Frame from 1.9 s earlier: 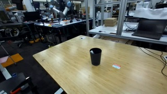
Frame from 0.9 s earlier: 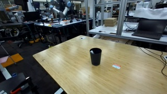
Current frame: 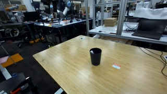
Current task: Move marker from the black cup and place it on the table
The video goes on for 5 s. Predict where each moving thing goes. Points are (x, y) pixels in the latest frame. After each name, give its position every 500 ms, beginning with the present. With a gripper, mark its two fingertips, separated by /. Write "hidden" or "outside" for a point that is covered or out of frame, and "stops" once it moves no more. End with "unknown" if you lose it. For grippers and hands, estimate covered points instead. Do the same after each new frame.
gripper: (50, 14)/(56, 12) (51, 14)/(57, 12) (59, 18)/(64, 16) (72, 25)/(76, 22) (79, 27)/(81, 23) (79, 26)/(81, 22) (84, 38)/(85, 33) (92, 43)/(92, 38) (96, 45)/(95, 40) (97, 47)/(96, 42) (95, 48)/(95, 46)

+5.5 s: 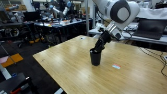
black and white marker: (95, 56) (94, 56) (93, 56) (93, 56) (94, 56) (95, 47) (97, 37) (89, 38) (88, 45) (86, 49) (84, 54)
gripper: (93, 54)/(93, 52) (92, 53)/(92, 51) (90, 52)/(90, 51) (90, 55)/(90, 54) (92, 54)/(92, 53) (93, 47)/(93, 46) (92, 33)/(92, 32) (85, 36)/(85, 35) (84, 44)/(83, 43) (82, 46)/(82, 45) (81, 46)/(80, 44)

